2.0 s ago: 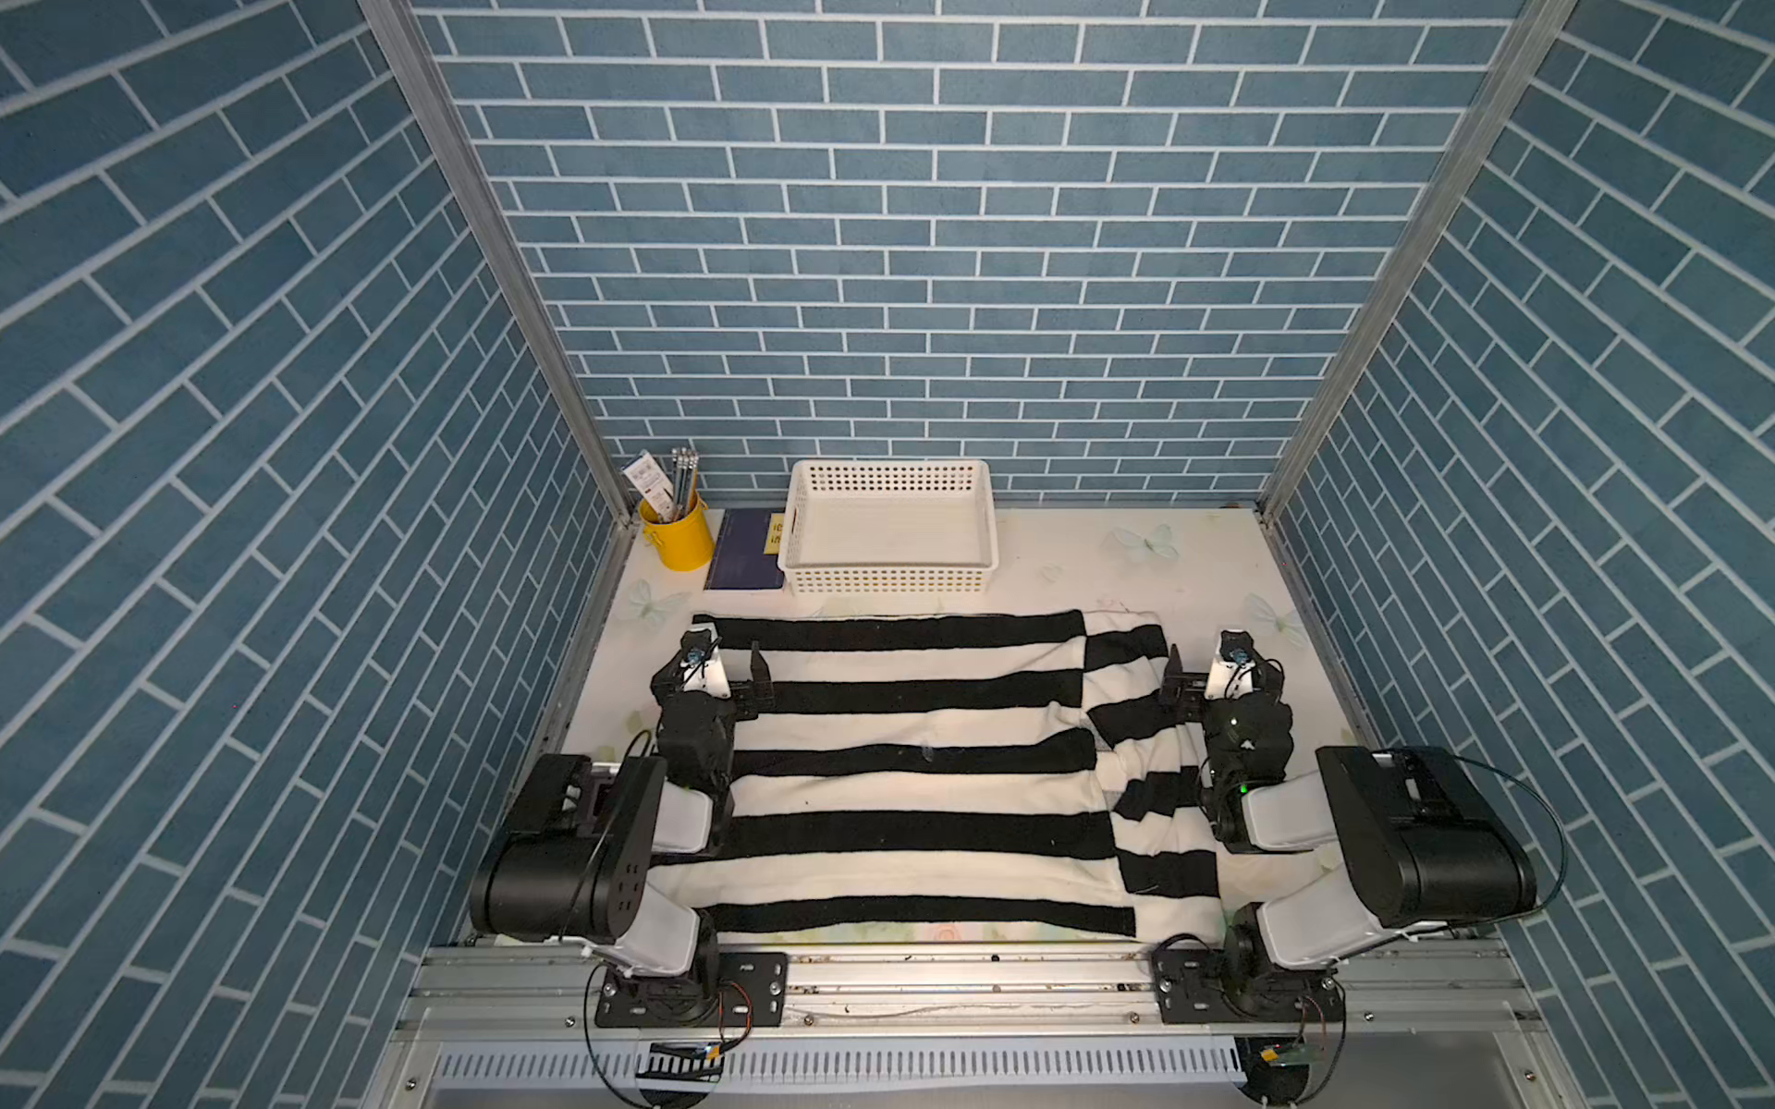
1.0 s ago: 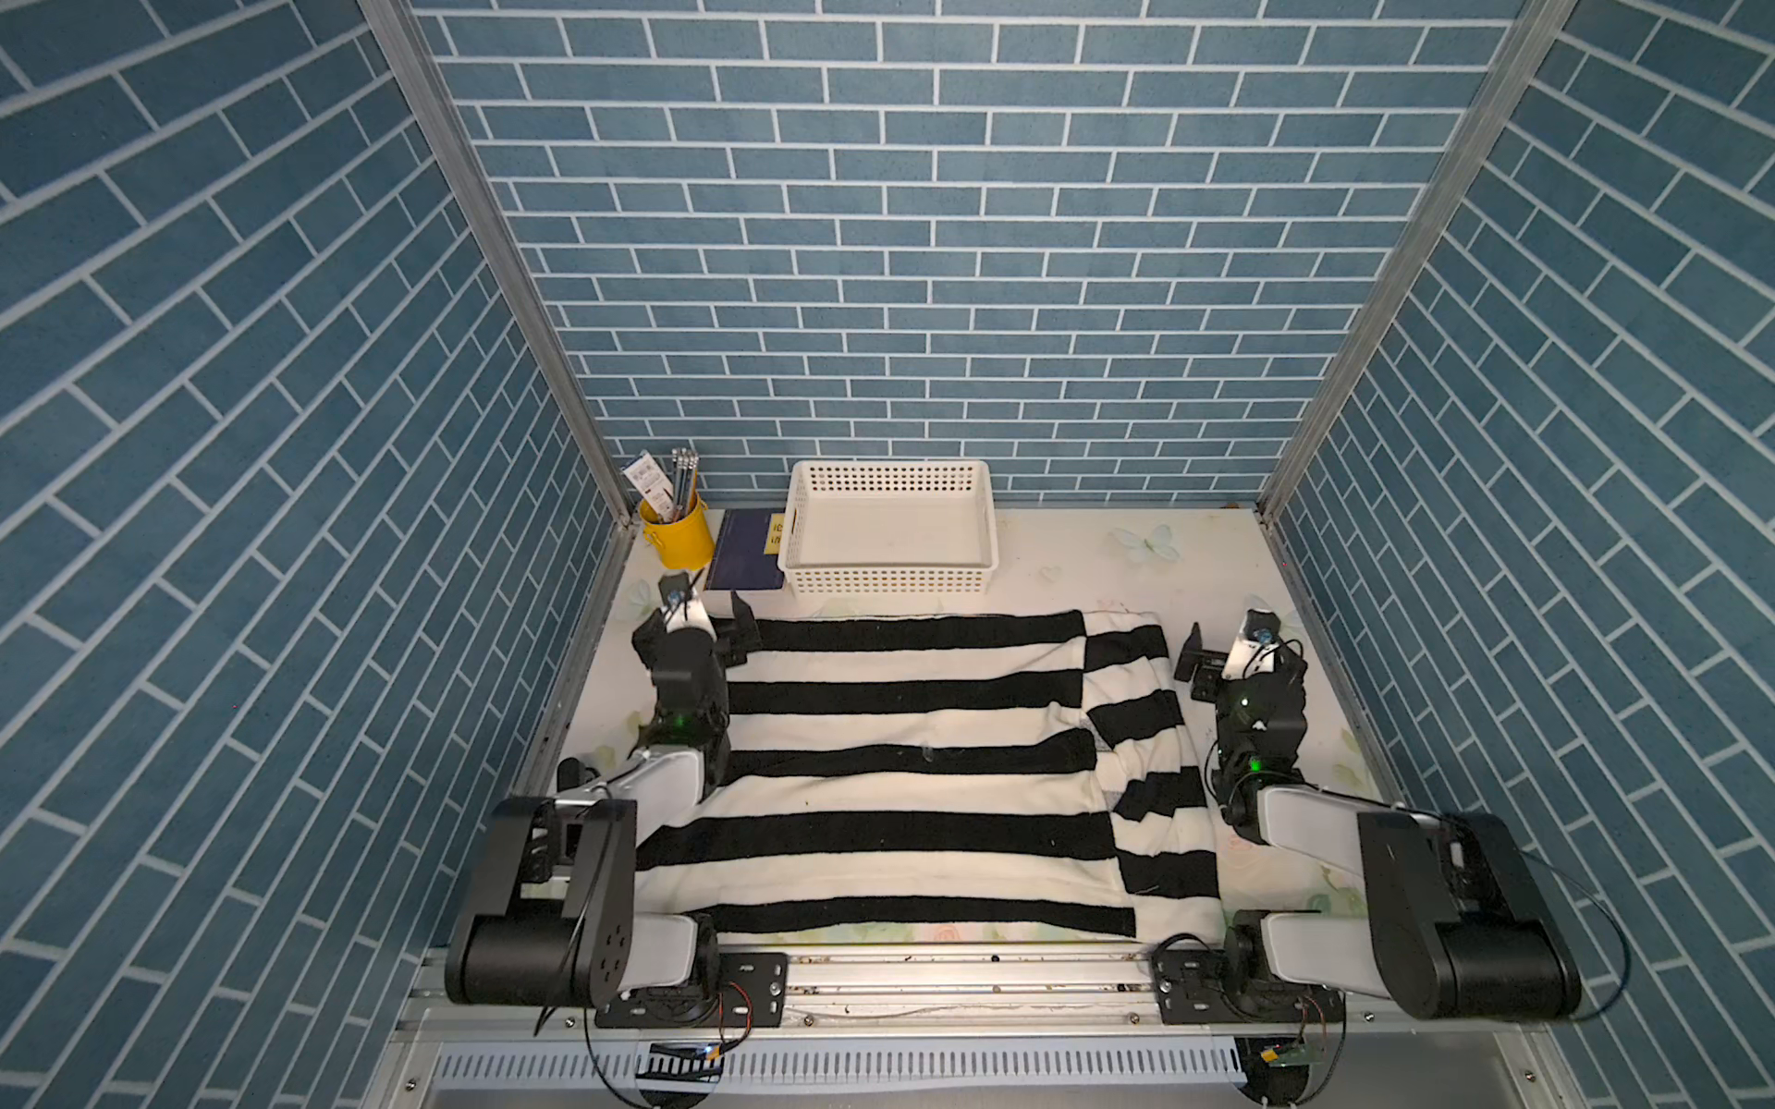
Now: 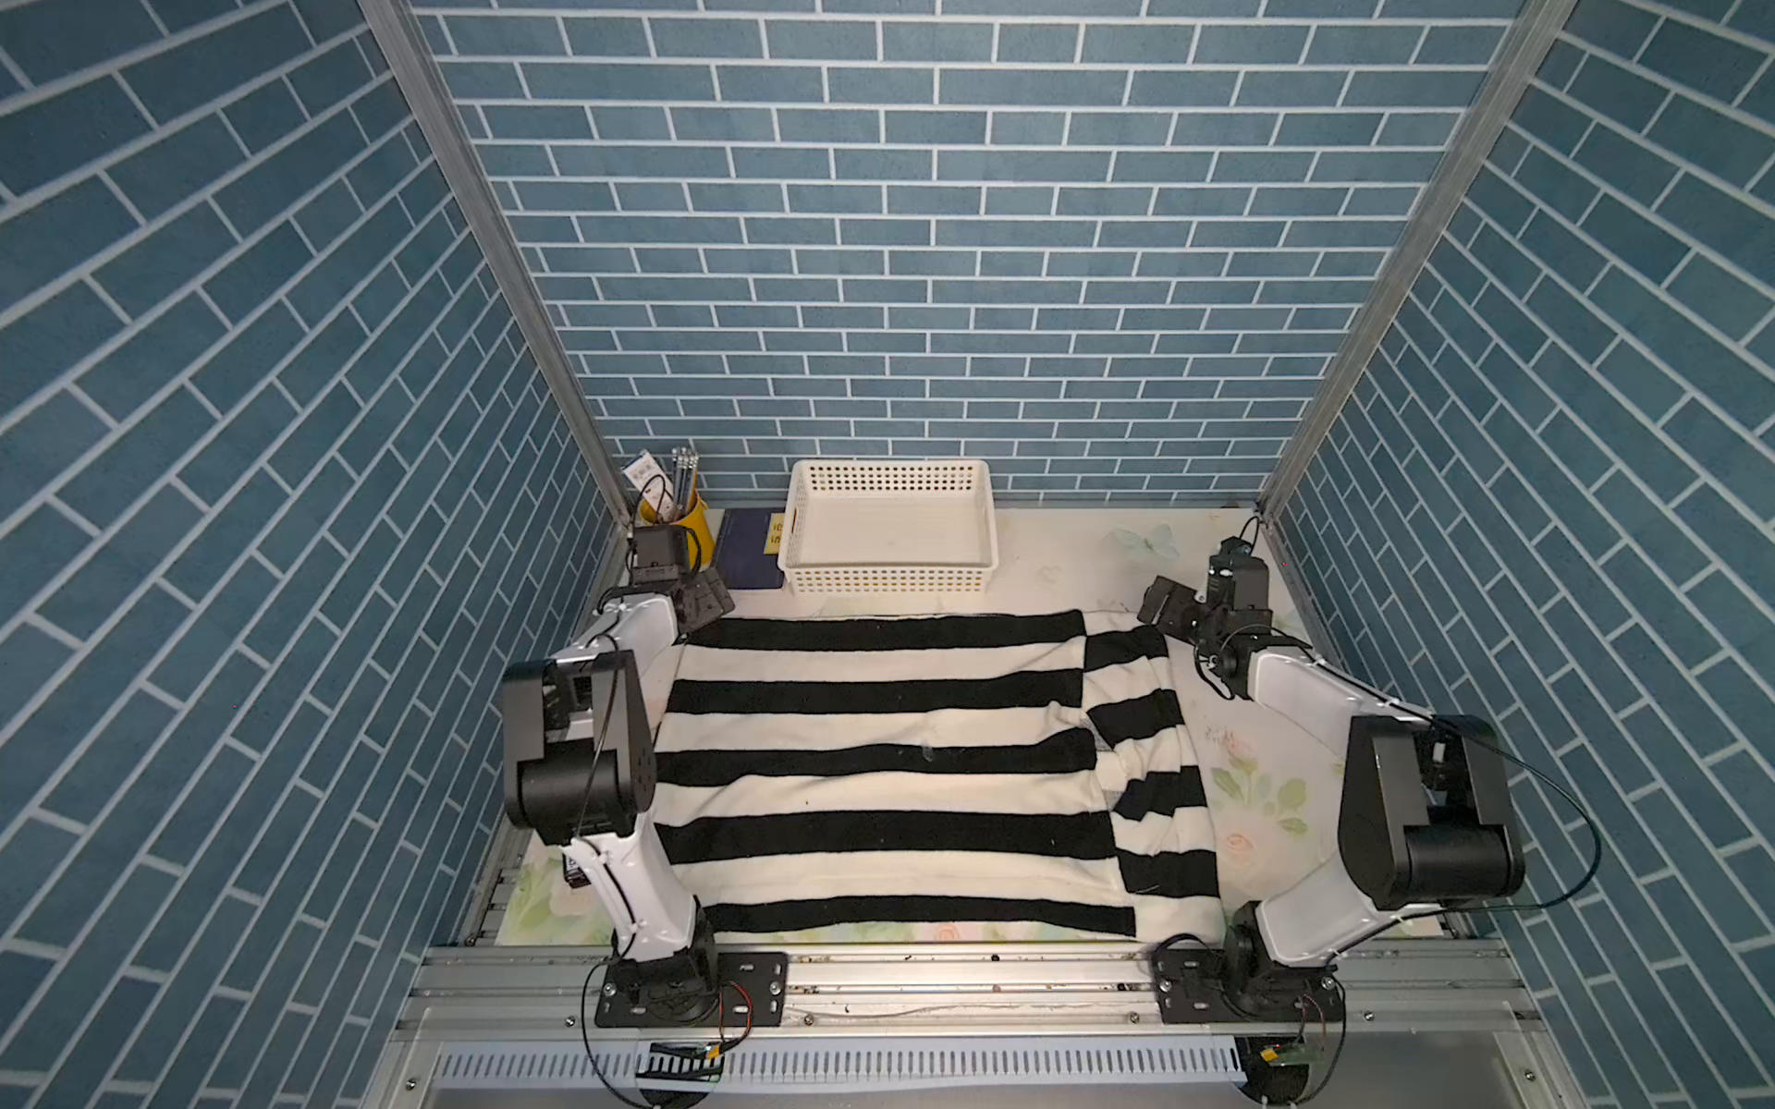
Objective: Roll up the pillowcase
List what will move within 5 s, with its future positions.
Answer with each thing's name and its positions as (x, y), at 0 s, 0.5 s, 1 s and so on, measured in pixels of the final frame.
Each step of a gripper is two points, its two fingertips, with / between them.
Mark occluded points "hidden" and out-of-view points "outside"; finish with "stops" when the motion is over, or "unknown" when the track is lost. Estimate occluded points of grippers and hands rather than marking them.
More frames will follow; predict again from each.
black and white striped pillowcase: (926, 774) (926, 774) (926, 774) (926, 774) (926, 763) (924, 709) (924, 713) (925, 743) (926, 765) stops
robot's left gripper: (660, 624)/(713, 597) (684, 629)/(725, 609) (695, 620)/(715, 611) (695, 620)/(716, 610) (692, 599)/(693, 598) (665, 522)/(666, 522) (656, 577)/(658, 576) (628, 665)/(630, 664) (623, 731)/(624, 730) (624, 766)/(626, 764) (591, 810)/(624, 747)
robot's right gripper: (1148, 592)/(1208, 616) (1140, 594)/(1199, 617) (1135, 612)/(1174, 626) (1137, 607)/(1157, 615) (1158, 604)/(1159, 605) (1190, 520)/(1192, 520) (1201, 577)/(1202, 577) (1238, 669)/(1240, 670) (1237, 724)/(1238, 725) (1233, 746)/(1234, 747) (1225, 734)/(1263, 768)

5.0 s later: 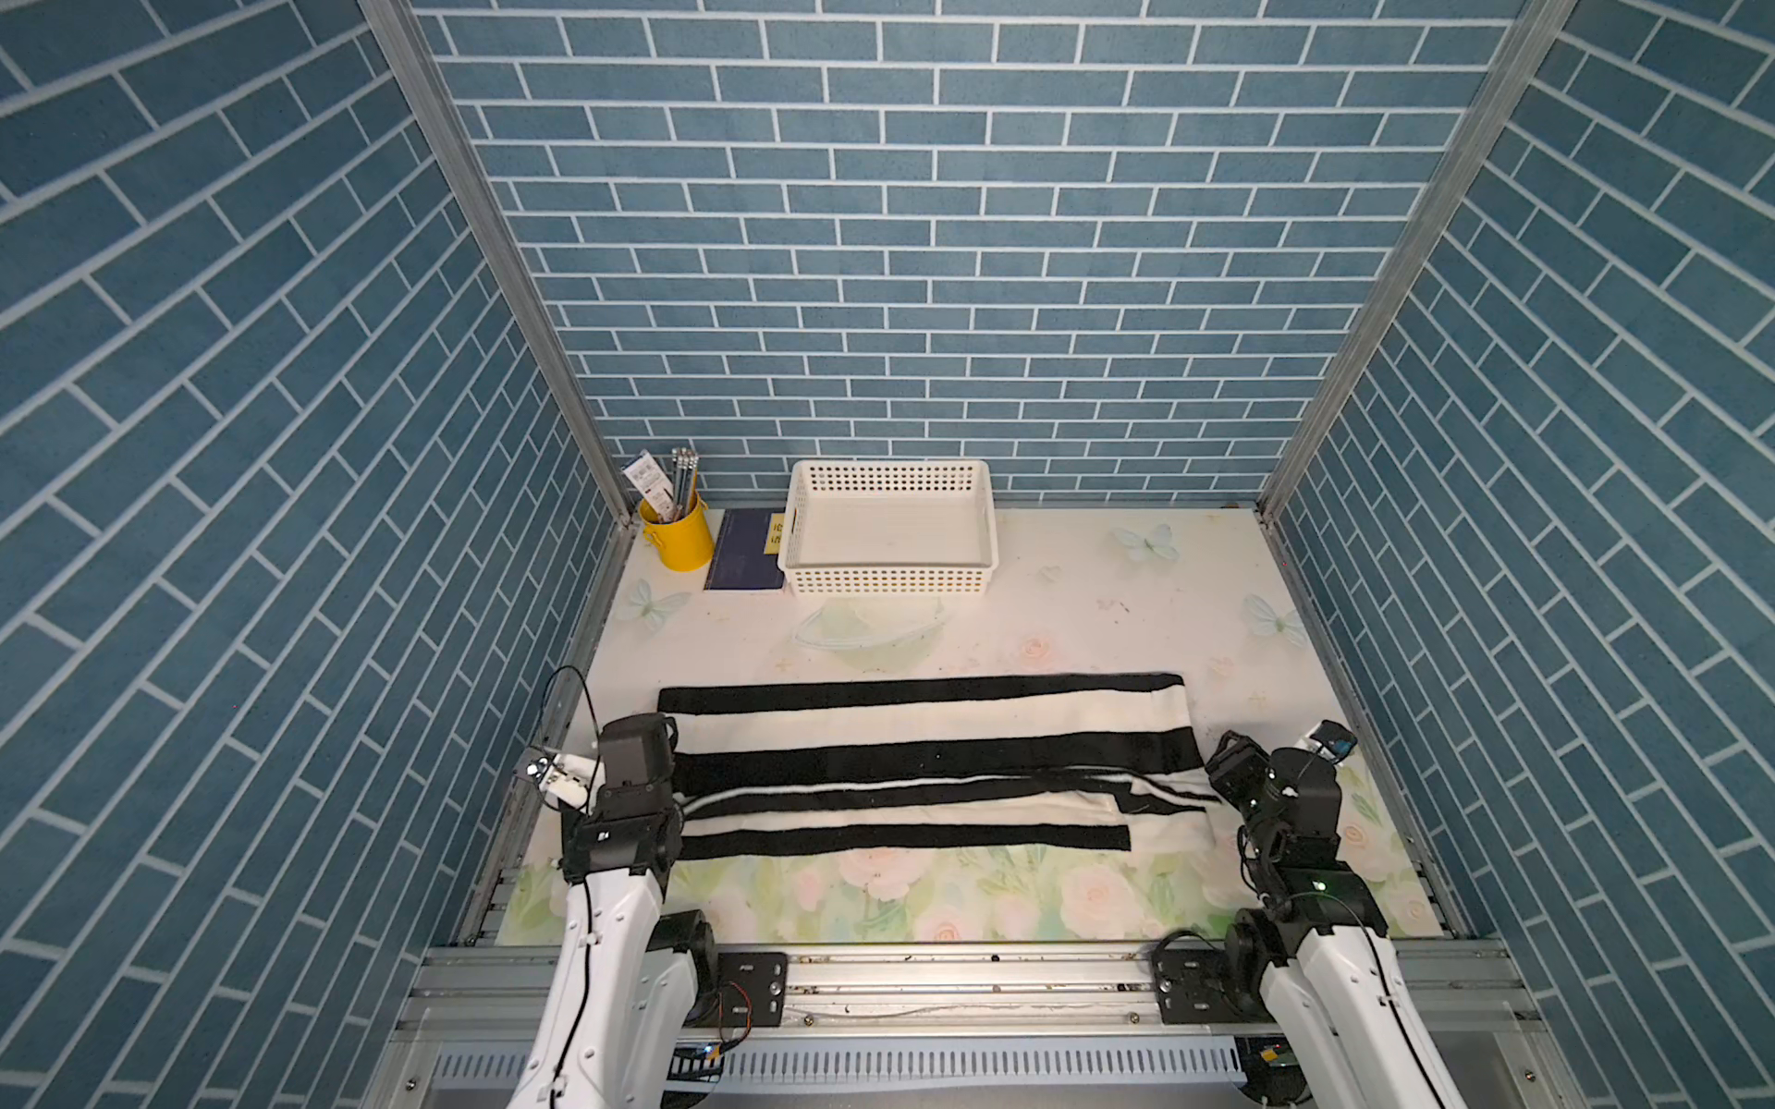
black and white striped pillowcase: (929, 765) (929, 762) (933, 756) (966, 710) (968, 701) (988, 695) (1032, 684) (1040, 672) stops
robot's left gripper: (595, 803)/(623, 752) (614, 758)/(650, 704) (704, 768)/(727, 747) (797, 757)/(827, 739) (817, 695)/(852, 685) (830, 735)/(856, 729) (925, 735)/(965, 732) (859, 756)/(913, 754) (854, 773)/(900, 769) (875, 776)/(886, 775) (875, 775)/(887, 774)
robot's right gripper: (1227, 736)/(1260, 765) (1201, 718)/(1244, 748) (1107, 745)/(1143, 758) (1127, 613)/(1157, 631) (1052, 617)/(1084, 626) (1080, 640)/(1106, 652) (1099, 559)/(1124, 570) (1046, 612)/(1077, 616) (988, 719)/(1045, 695) (940, 852)/(975, 792) (947, 847)/(974, 796)

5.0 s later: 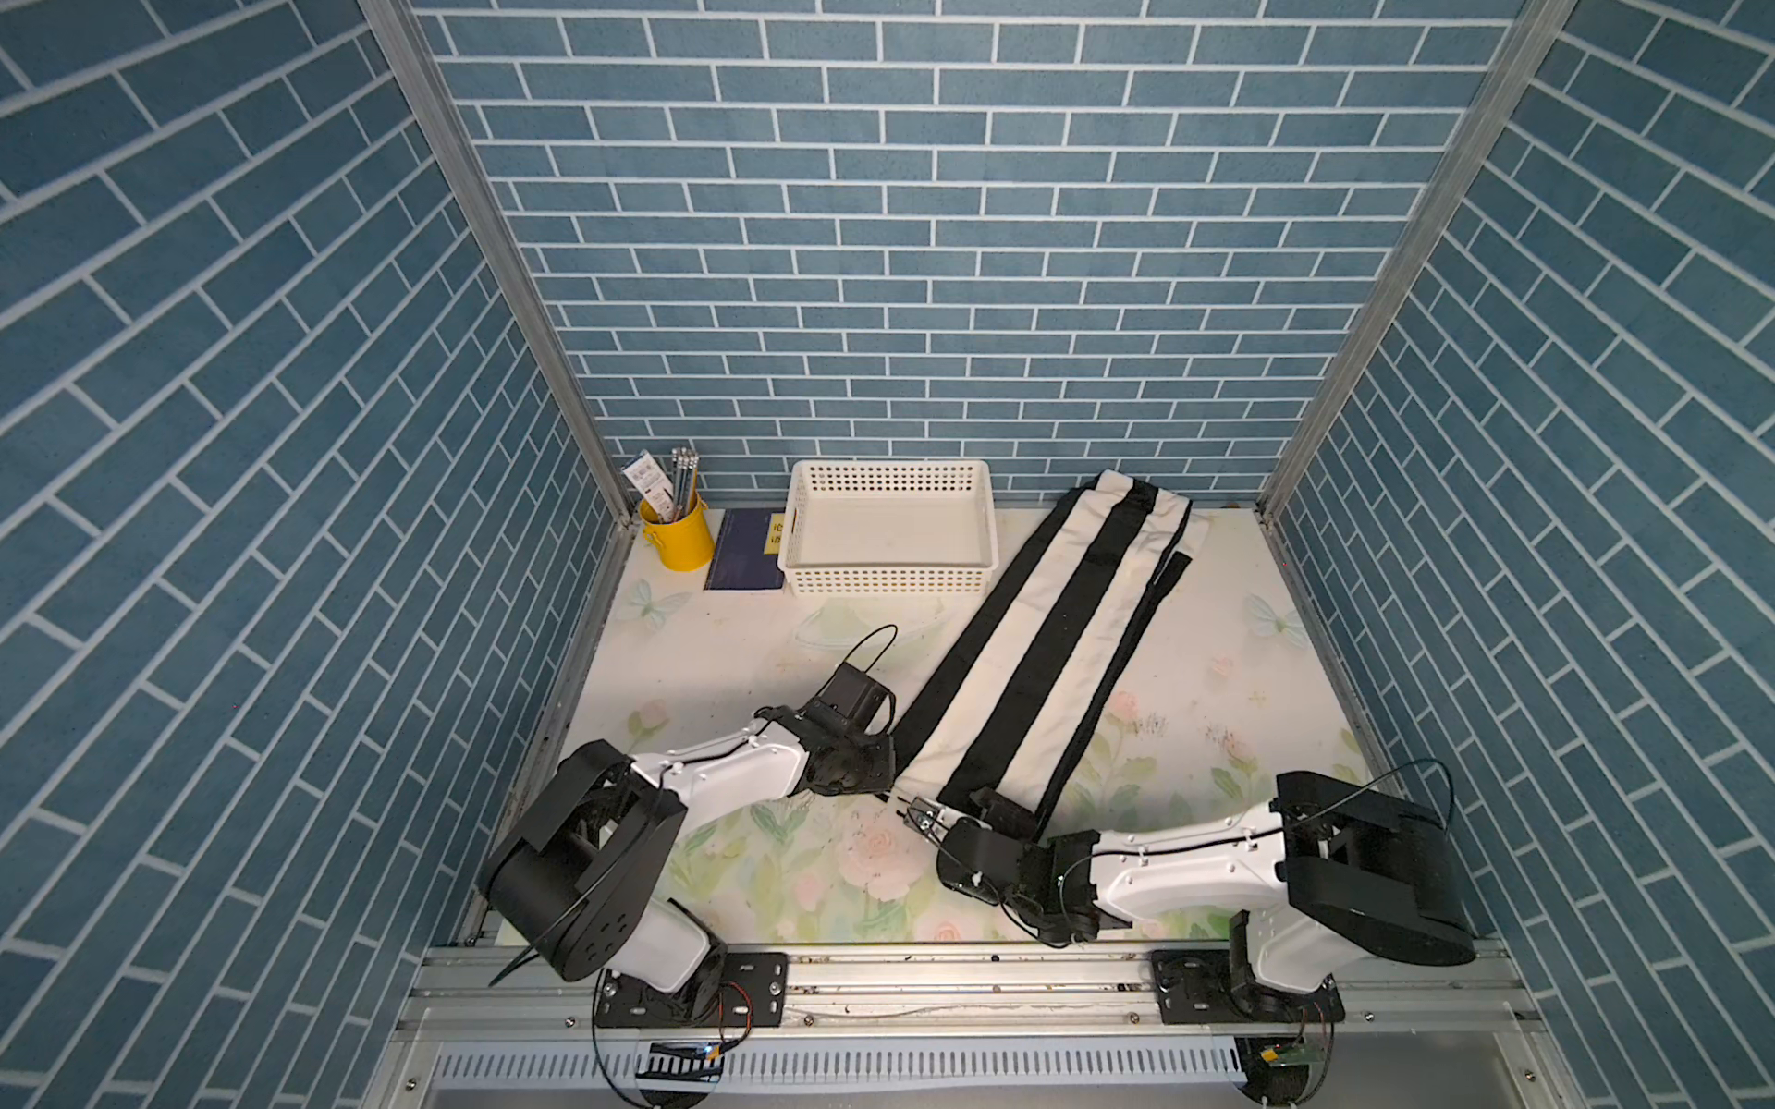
robot's left gripper: (875, 775)/(887, 774) (873, 767)/(877, 767) (843, 704)/(888, 697) (855, 762)/(883, 760) (893, 768)/(912, 768) (914, 743)/(932, 743) (920, 738)/(939, 738) stops
robot's right gripper: (948, 848)/(974, 797) (952, 830)/(953, 827) (946, 792)/(947, 790) (973, 777)/(975, 775) (977, 770)/(979, 768) (969, 778)/(999, 756) (984, 803)/(1020, 773) (1028, 763)/(1066, 743) (988, 800)/(1025, 769) (1017, 770)/(1058, 744) (952, 783)/(977, 745)

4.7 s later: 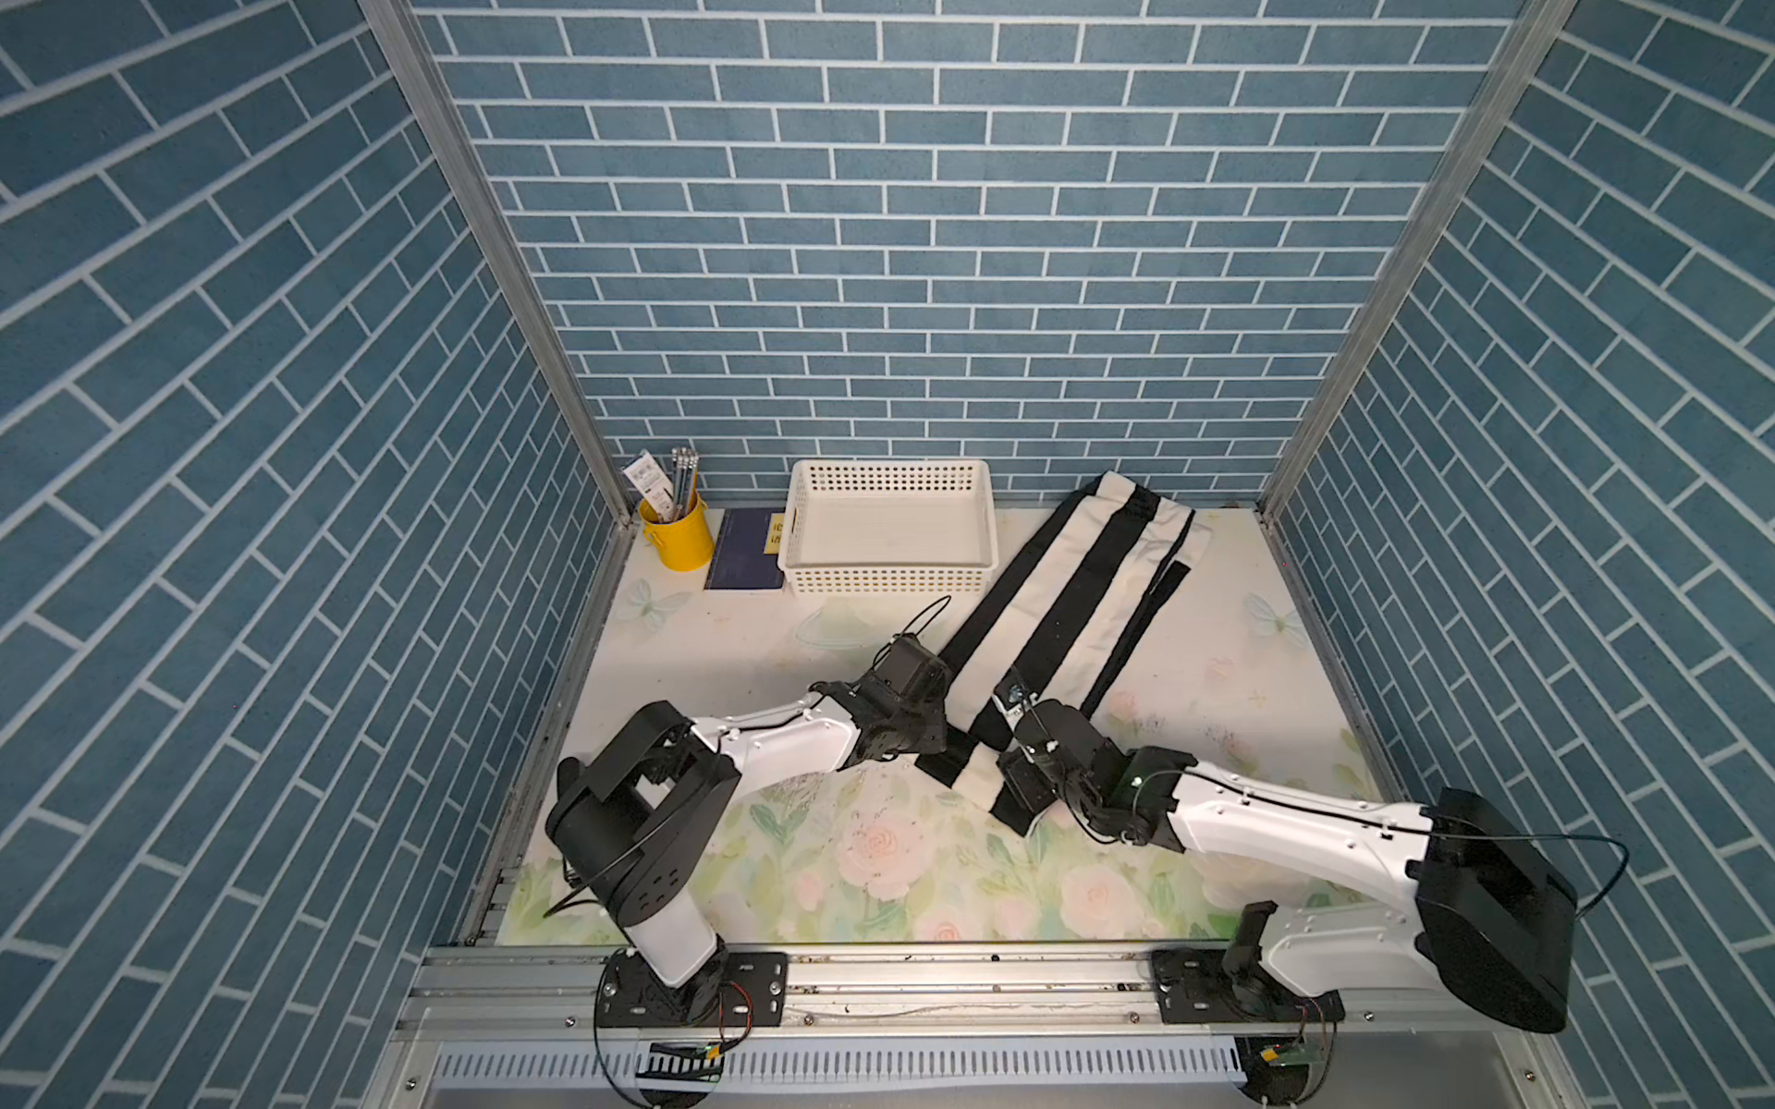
robot's left gripper: (921, 729)/(941, 728) (917, 728)/(937, 727) (909, 722)/(932, 720) (860, 669)/(889, 661) (859, 677)/(888, 670) (884, 698)/(912, 694) (932, 694)/(958, 693) (924, 697)/(946, 695) stops
robot's right gripper: (1002, 758)/(1041, 729) (946, 789)/(967, 751) (948, 791)/(965, 759) (953, 779)/(954, 776) (956, 763)/(957, 762) (975, 747)/(977, 746) (982, 744)/(984, 743) (982, 739)/(987, 737) (994, 727)/(1021, 710) (1031, 756)/(1056, 742) (1017, 728)/(1050, 705)

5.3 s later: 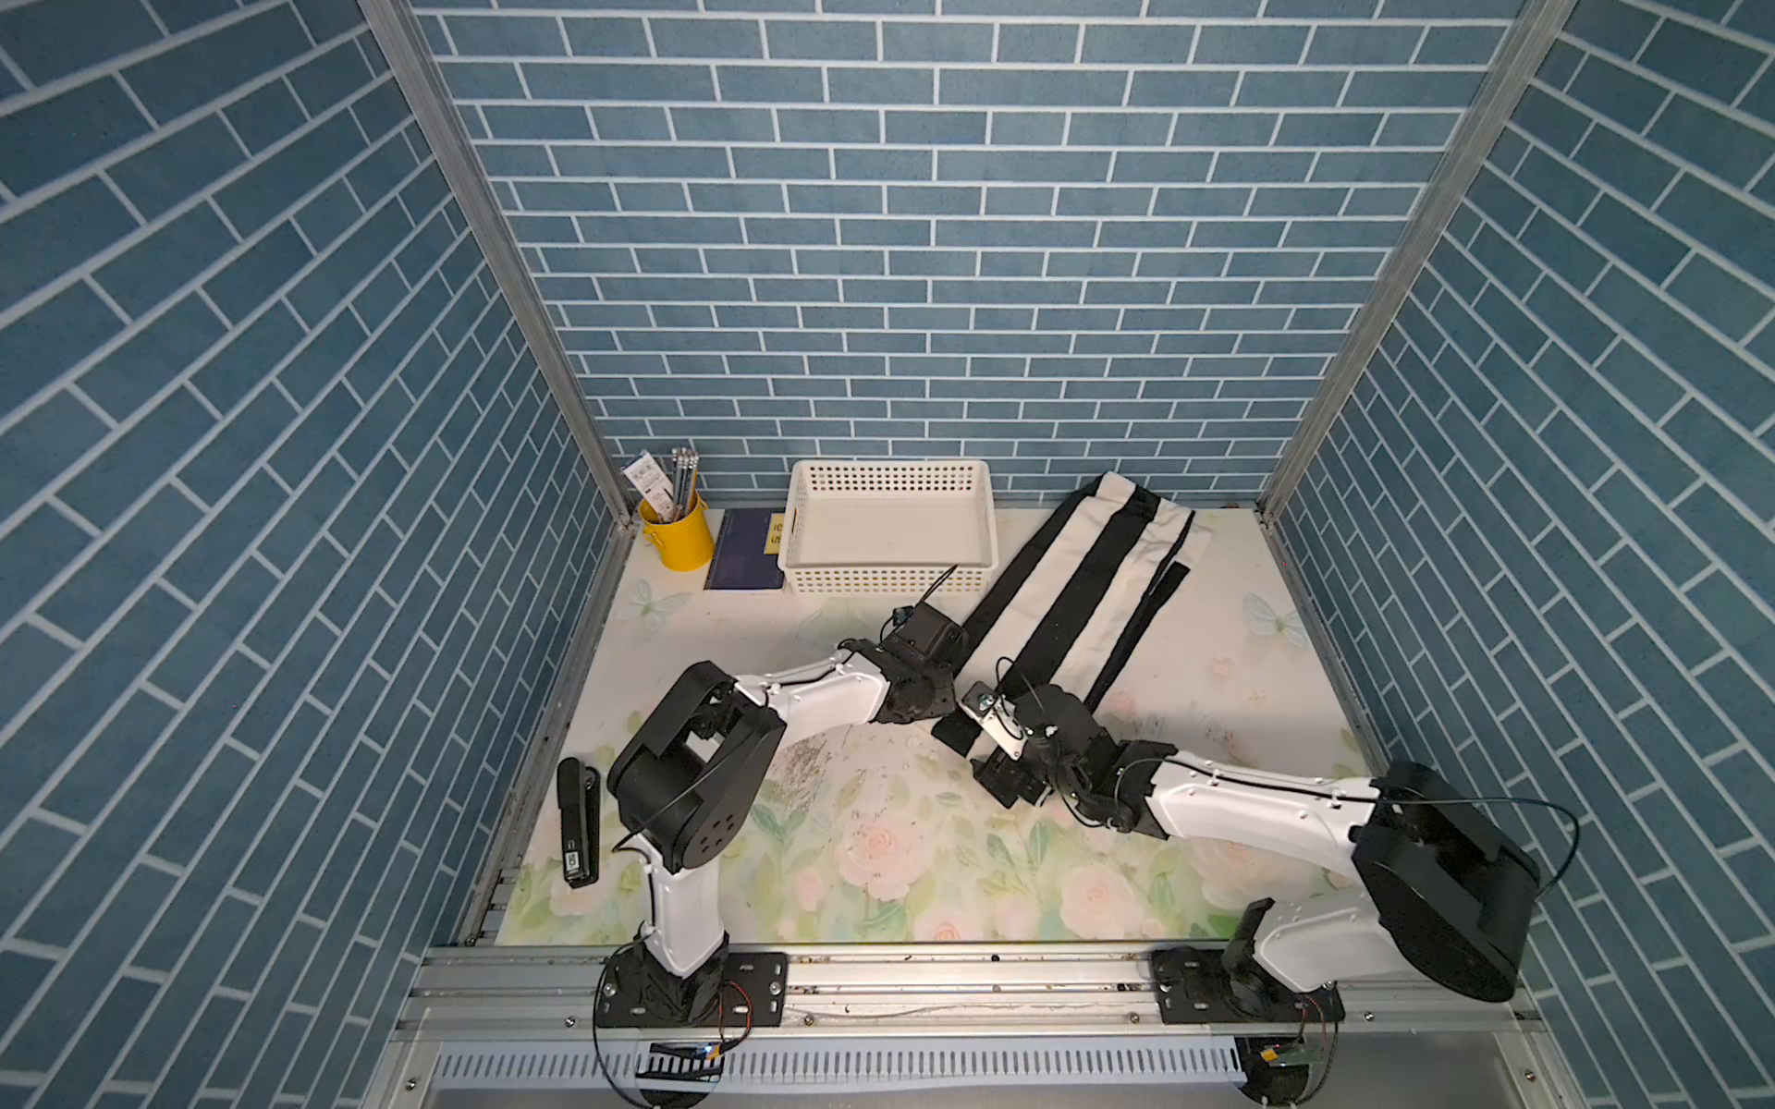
robot's left gripper: (921, 702)/(942, 698) (921, 701)/(942, 698) (908, 689)/(940, 683) (834, 651)/(872, 638) (870, 685)/(907, 678) (904, 712)/(928, 708) (905, 709)/(928, 704) (905, 709)/(929, 704) (892, 664)/(921, 659) (907, 668)/(936, 664) (928, 695)/(954, 692)
robot's right gripper: (974, 762)/(1015, 706) (970, 768)/(992, 722) (969, 753)/(972, 748) (931, 781)/(934, 777) (945, 763)/(947, 762) (951, 745)/(973, 733) (954, 762)/(989, 712) (951, 779)/(969, 737) (967, 751)/(970, 747) (980, 734)/(983, 732) (981, 721)/(1010, 708)

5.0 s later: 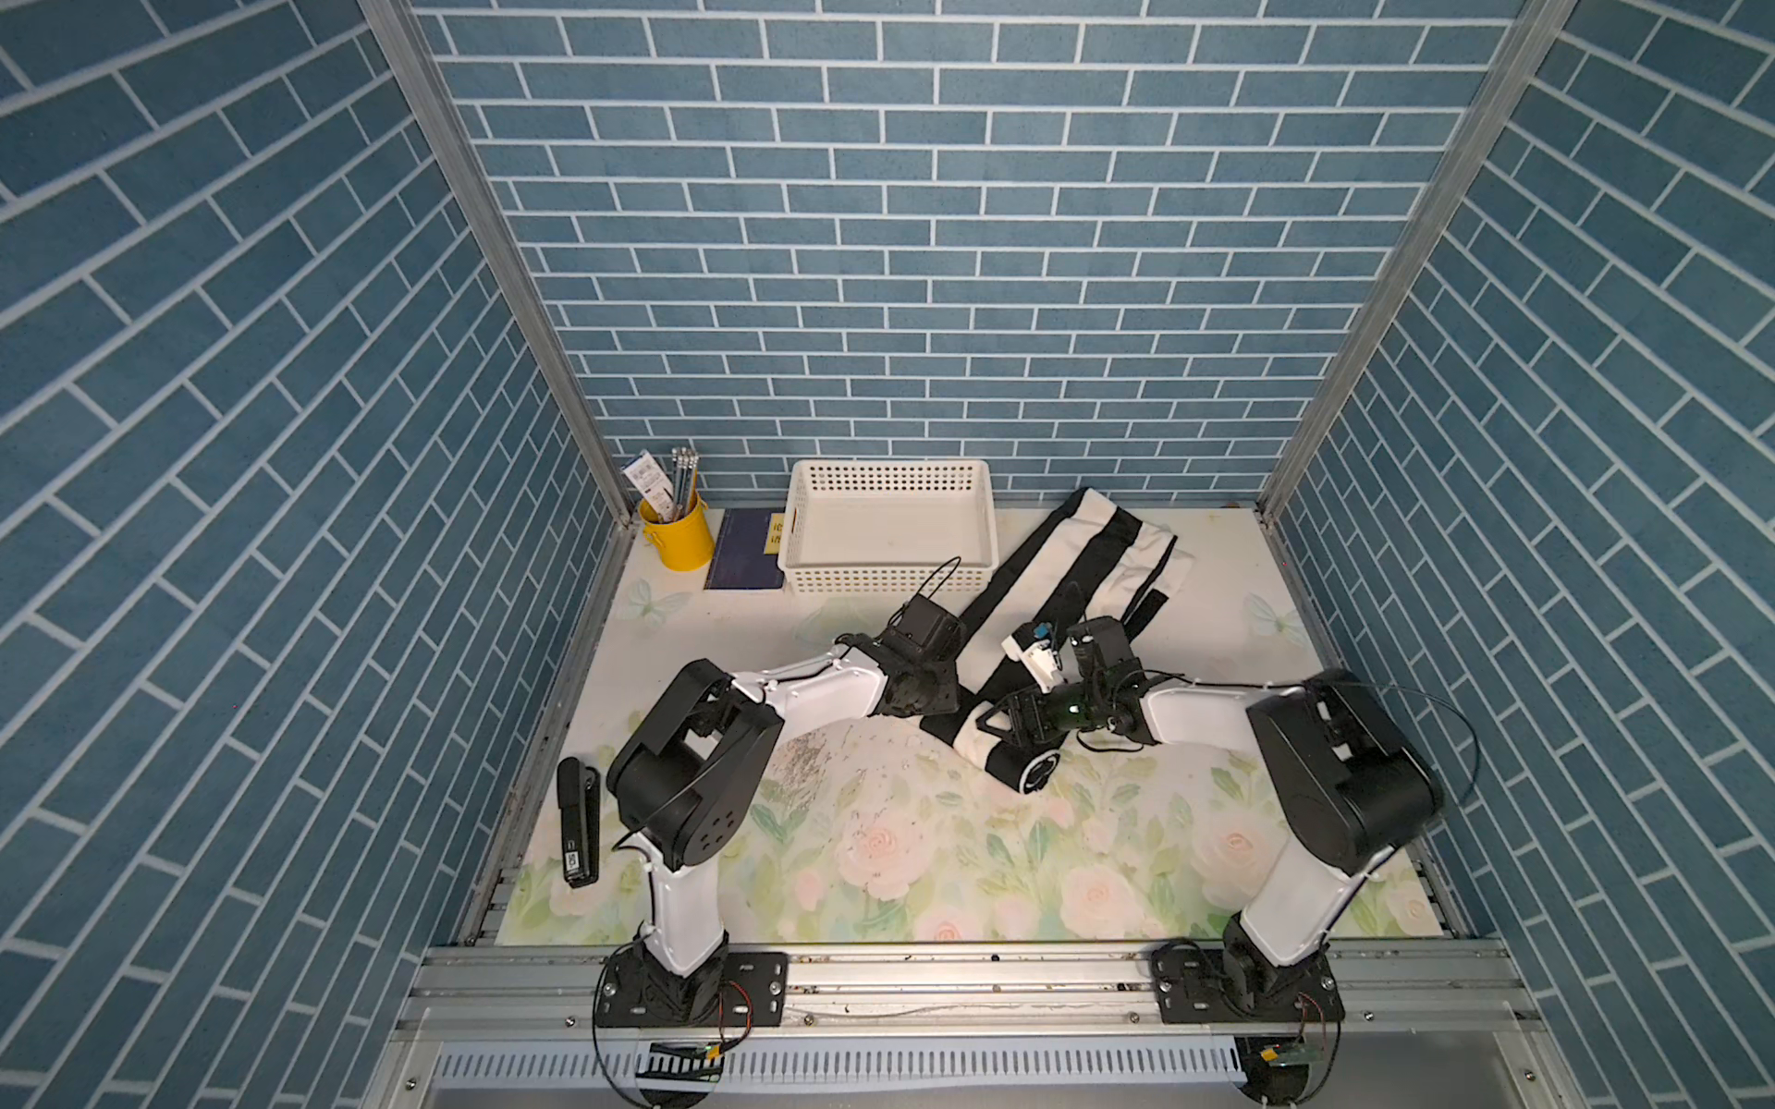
robot's left gripper: (928, 697)/(953, 694) (929, 693)/(955, 690) (928, 693)/(954, 689) (885, 640)/(914, 634) (914, 671)/(942, 668) (940, 675)/(966, 673) (942, 675)/(967, 672) (941, 676)/(967, 673) (878, 615)/(905, 607) (872, 662)/(900, 655) (922, 689)/(948, 686)
robot's right gripper: (979, 724)/(1005, 713) (971, 752)/(1007, 701) (975, 744)/(982, 728) (973, 742)/(977, 738) (983, 719)/(986, 718) (992, 704)/(1014, 699) (971, 729)/(1010, 680) (976, 721)/(988, 700) (952, 740)/(955, 736) (962, 730)/(964, 729) (963, 722)/(984, 715)

